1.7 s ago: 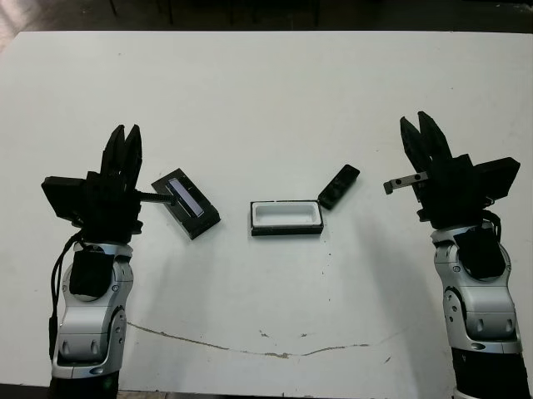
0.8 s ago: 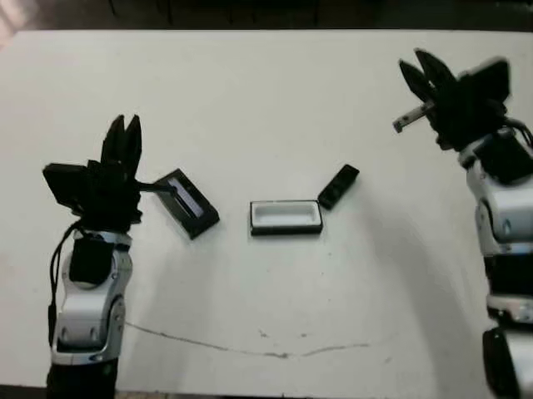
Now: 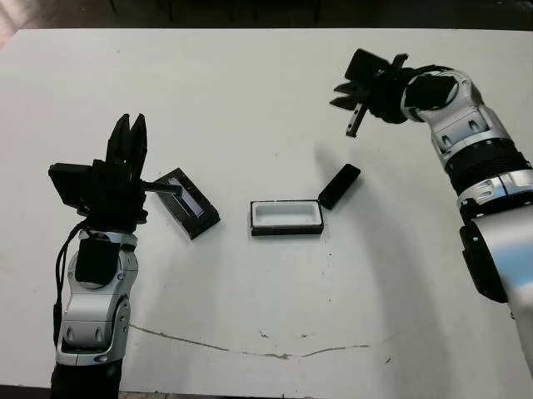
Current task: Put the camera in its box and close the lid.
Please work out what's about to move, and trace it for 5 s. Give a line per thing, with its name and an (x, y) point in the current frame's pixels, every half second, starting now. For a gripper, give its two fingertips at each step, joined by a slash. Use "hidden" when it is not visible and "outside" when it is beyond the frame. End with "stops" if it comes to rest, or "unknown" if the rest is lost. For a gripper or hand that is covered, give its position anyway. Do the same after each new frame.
small black camera: (339, 187) (339, 187) (341, 189) (347, 196) (352, 205) (351, 213) stops
left gripper: (127, 114)/(142, 114) (127, 116)/(142, 116) (127, 118)/(142, 118) (127, 120)/(142, 120) (126, 121)/(141, 121) (127, 122)/(142, 122) (128, 123)/(143, 123) (129, 124)/(144, 124) (129, 126)/(144, 126) stops
right gripper: (330, 103)/(334, 90) (330, 145)/(333, 134) (334, 164)/(336, 154) (346, 176)/(347, 166) (359, 194)/(359, 184) (360, 206)/(359, 196) (360, 210)/(361, 197) (363, 206)/(372, 189) (366, 203)/(382, 180) (355, 221)/(384, 182) (345, 237)/(384, 184)

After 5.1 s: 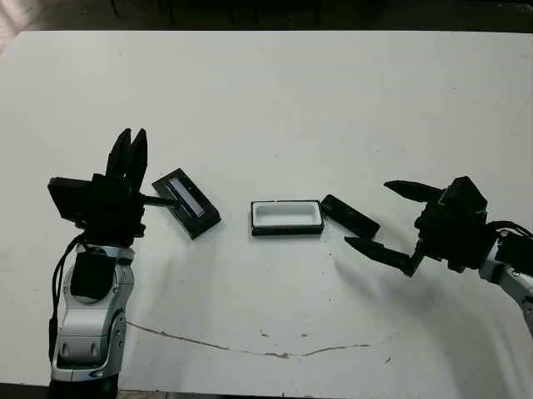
small black camera: (351, 217) (351, 217) (353, 212) (354, 207) (347, 200) (326, 189) (304, 178) (299, 189) (298, 203) (294, 209) (287, 212)
right gripper: (344, 239)/(384, 184) (338, 249)/(376, 199) (345, 238)/(374, 201) (351, 227)/(372, 202) (348, 215)/(362, 196) (331, 202)/(338, 180) (314, 189)/(314, 164) (311, 199)/(308, 173) (310, 213)/(306, 187) (306, 219)/(301, 194) (298, 223)/(294, 198)

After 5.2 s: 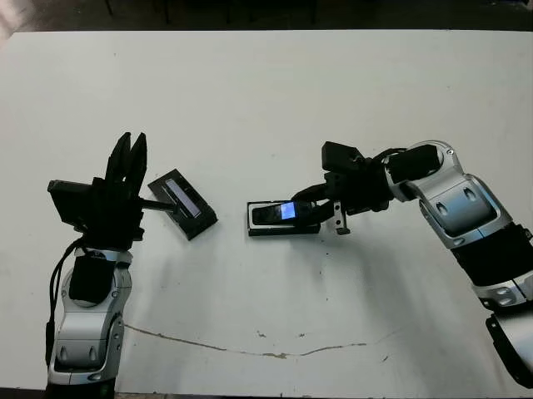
left gripper: (128, 132)/(143, 133) (129, 134)/(144, 135) (129, 134)/(144, 135) (129, 135)/(144, 136) (129, 136)/(144, 137) (128, 137)/(143, 137) (135, 135)/(149, 137) (171, 124)/(180, 132) (208, 114)/(211, 127) (220, 149)/(219, 161) (227, 196)/(220, 205)
right gripper: (294, 224)/(291, 199) (279, 224)/(279, 199) (282, 178)/(304, 117) (291, 154)/(326, 93) (297, 167)/(326, 126) (298, 195)/(313, 171) (306, 209)/(310, 198) (343, 165)/(350, 156) (379, 122)/(390, 113) (380, 119)/(392, 110) (372, 126)/(385, 117)

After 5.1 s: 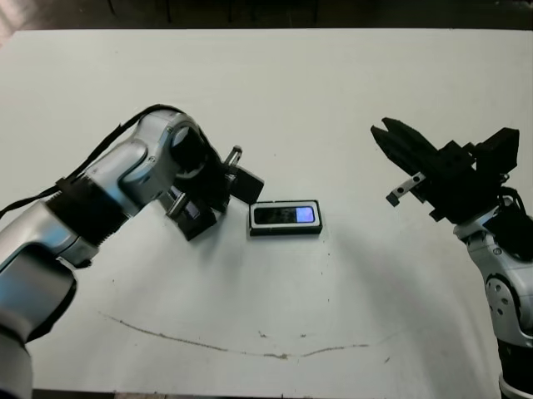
black box lid with silver stripe: (184, 204) (170, 206) (156, 207) (147, 208) (147, 208) (147, 208) (147, 208) (147, 207) (146, 206) (144, 204) (142, 203)
left gripper: (228, 205)/(221, 214) (211, 201)/(206, 211) (193, 197)/(191, 209) (166, 192)/(179, 207) (126, 186)/(172, 204) (103, 187)/(170, 206) (106, 200)/(174, 217) (102, 213)/(169, 224) (93, 218)/(160, 222) (98, 208)/(162, 218) (110, 196)/(162, 213)
right gripper: (371, 127)/(383, 119) (372, 128)/(384, 120) (373, 130)/(384, 121) (371, 132)/(383, 123) (367, 135)/(378, 126) (364, 138)/(374, 130) (362, 142)/(372, 134) (362, 145)/(372, 136) (363, 147)/(373, 138) stops

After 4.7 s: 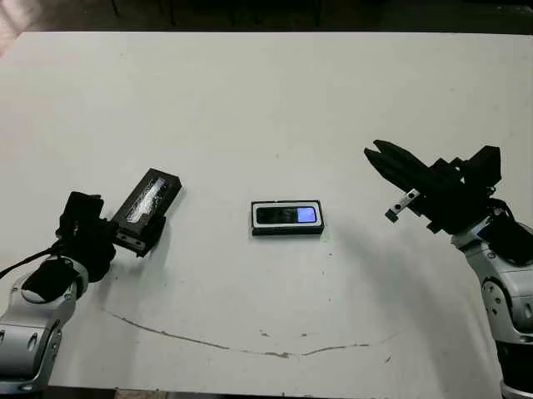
black box lid with silver stripe: (145, 204) (141, 202) (141, 202) (165, 174) (226, 151) (263, 187) (262, 204) (270, 210) (274, 208) (276, 210) (280, 212)
left gripper: (102, 201)/(165, 217) (116, 193)/(160, 210) (118, 197)/(159, 214) (144, 168)/(180, 194) (208, 137)/(232, 178) (249, 166)/(259, 211) (252, 180)/(258, 226) (258, 188)/(263, 233) (261, 190)/(269, 234) (263, 194)/(273, 238) (266, 195)/(276, 239)
right gripper: (364, 150)/(374, 140) (366, 150)/(376, 140) (366, 151)/(376, 142) (374, 143)/(385, 135) (393, 123)/(404, 116) (403, 114)/(414, 107) (402, 115)/(413, 108) (400, 118)/(411, 112) (398, 121)/(409, 114) (396, 124)/(408, 117) (397, 126)/(408, 119)

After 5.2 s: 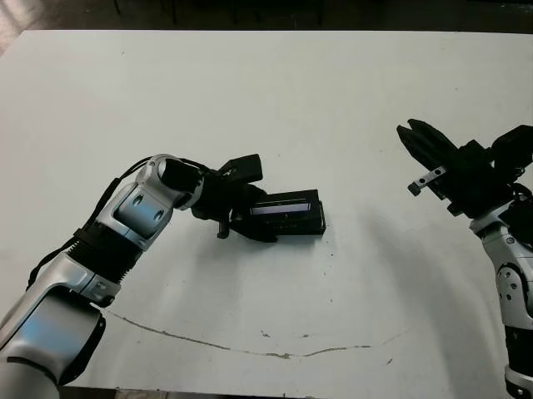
left gripper: (268, 195)/(277, 239) (278, 197)/(287, 241) (288, 199)/(297, 243) (289, 199)/(298, 246) (256, 192)/(266, 252) (169, 179)/(201, 232) (192, 183)/(220, 220) (246, 191)/(262, 212) (288, 197)/(296, 204) (256, 184)/(266, 193) (172, 104)/(186, 106)
right gripper: (397, 126)/(409, 120) (396, 128)/(408, 121) (395, 130)/(407, 123) (394, 131)/(405, 125) (393, 131)/(405, 125) (392, 132)/(403, 125) (390, 132)/(401, 126) (389, 132)/(399, 126) (388, 131)/(399, 124) (390, 130)/(401, 123) (392, 123)/(404, 117)

